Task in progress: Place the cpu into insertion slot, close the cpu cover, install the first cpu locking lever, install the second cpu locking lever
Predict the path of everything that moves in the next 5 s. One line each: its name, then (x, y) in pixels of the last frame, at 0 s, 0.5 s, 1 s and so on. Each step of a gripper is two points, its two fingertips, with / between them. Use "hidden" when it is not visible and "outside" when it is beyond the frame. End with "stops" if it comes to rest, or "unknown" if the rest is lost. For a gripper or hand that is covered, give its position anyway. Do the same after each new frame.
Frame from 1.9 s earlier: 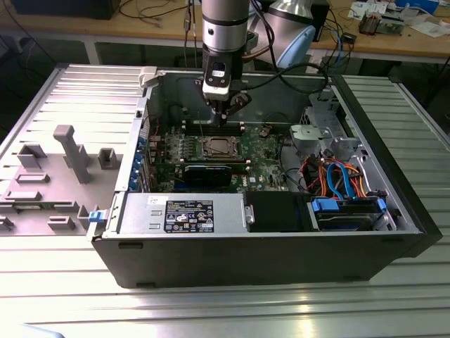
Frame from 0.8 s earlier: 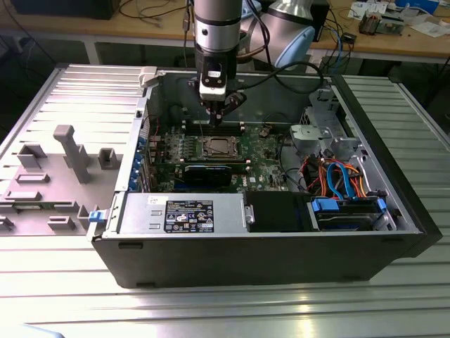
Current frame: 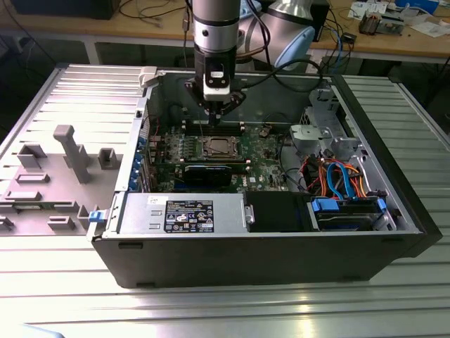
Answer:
gripper: (214, 125)/(214, 125) (213, 125)/(213, 125) (210, 126)/(210, 125) (207, 126)/(207, 125) (207, 126)/(207, 126) (206, 126)/(205, 126) (206, 126)/(205, 126) (205, 126)/(205, 126) (204, 126)/(204, 126) (200, 126)/(200, 126) (199, 126)/(199, 126)

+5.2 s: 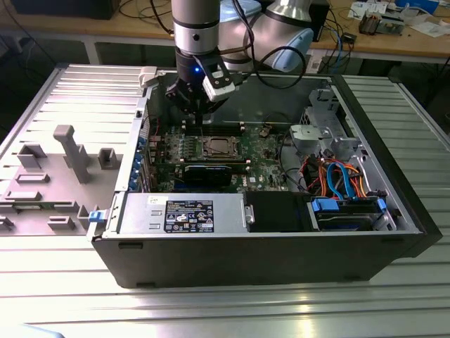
metal CPU locking lever: (200, 125) (200, 125) (200, 125) (200, 125) (200, 125) (201, 125) (202, 125) (205, 126) (208, 127) (211, 128) (214, 130)

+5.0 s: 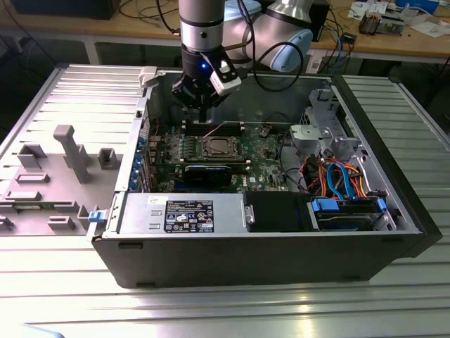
gripper: (203, 120)/(203, 120) (204, 121)/(204, 121) (206, 123)/(206, 123) (209, 125)/(208, 125) (209, 126)/(209, 126) (209, 126)/(209, 126) (209, 127)/(209, 127) (210, 127)/(210, 127) (212, 128)/(212, 128) (215, 128)/(215, 128) (217, 128)/(217, 128)

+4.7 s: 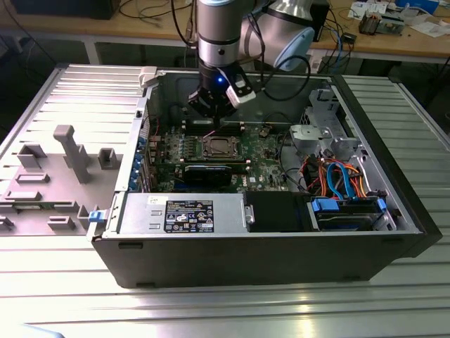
gripper: (216, 128)/(216, 128) (218, 129)/(218, 129) (220, 129)/(220, 129) (221, 130)/(221, 130) (223, 132)/(223, 132) (224, 133)/(224, 133) stops

